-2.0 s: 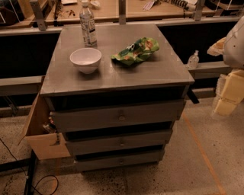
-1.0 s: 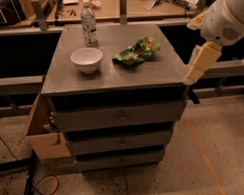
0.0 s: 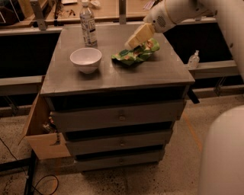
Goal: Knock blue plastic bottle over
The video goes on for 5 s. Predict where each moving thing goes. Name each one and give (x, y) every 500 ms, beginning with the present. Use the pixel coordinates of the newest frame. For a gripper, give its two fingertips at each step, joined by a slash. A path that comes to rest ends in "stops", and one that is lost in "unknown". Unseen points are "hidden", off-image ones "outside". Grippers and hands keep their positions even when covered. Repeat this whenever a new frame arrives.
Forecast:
robot gripper with yellow fingers: (127, 47)/(128, 43) (120, 42)/(122, 38) (118, 42)/(120, 37) (113, 38)/(117, 34) (107, 30)/(110, 27) (94, 39)/(98, 34) (84, 42)/(88, 37) (84, 21)/(87, 18) (81, 15)/(85, 11) (79, 17)/(83, 13) (78, 21)/(83, 16)

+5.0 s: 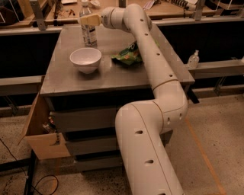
clear plastic bottle with blue label: (88, 25) (88, 25) (88, 25) (88, 25) (88, 25) (88, 25) (88, 25) (88, 25) (88, 25) (92, 22) (99, 19)
robot gripper with yellow fingers: (78, 21)/(83, 16) (79, 18)/(83, 14) (77, 17)/(82, 13) (78, 23)/(82, 18) (78, 28)/(83, 23) (78, 31)/(83, 26) (78, 28)/(82, 23) (73, 27)/(78, 22) (75, 24)/(79, 20) (81, 20)/(84, 17) (88, 17)/(92, 14)

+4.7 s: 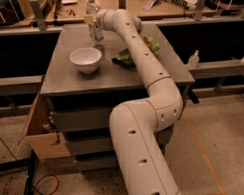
clear plastic bottle with blue label: (95, 20) (102, 19) (104, 23) (105, 30) (105, 39) (105, 45) (106, 47) (108, 48) (107, 51) stops
green chip bag: (136, 51) (136, 51) (136, 51) (137, 52) (138, 53) (138, 54) (140, 54) (142, 55) (143, 54) stops
robot gripper with yellow fingers: (84, 18)/(88, 15) (90, 16)/(94, 13) (92, 21)/(95, 18) (92, 31)/(95, 26) (93, 40)/(96, 35) (94, 48)/(96, 42) (95, 50)/(97, 44) (96, 50)/(98, 44) (96, 49)/(97, 42) (96, 39)/(97, 33) (100, 21)/(103, 17)

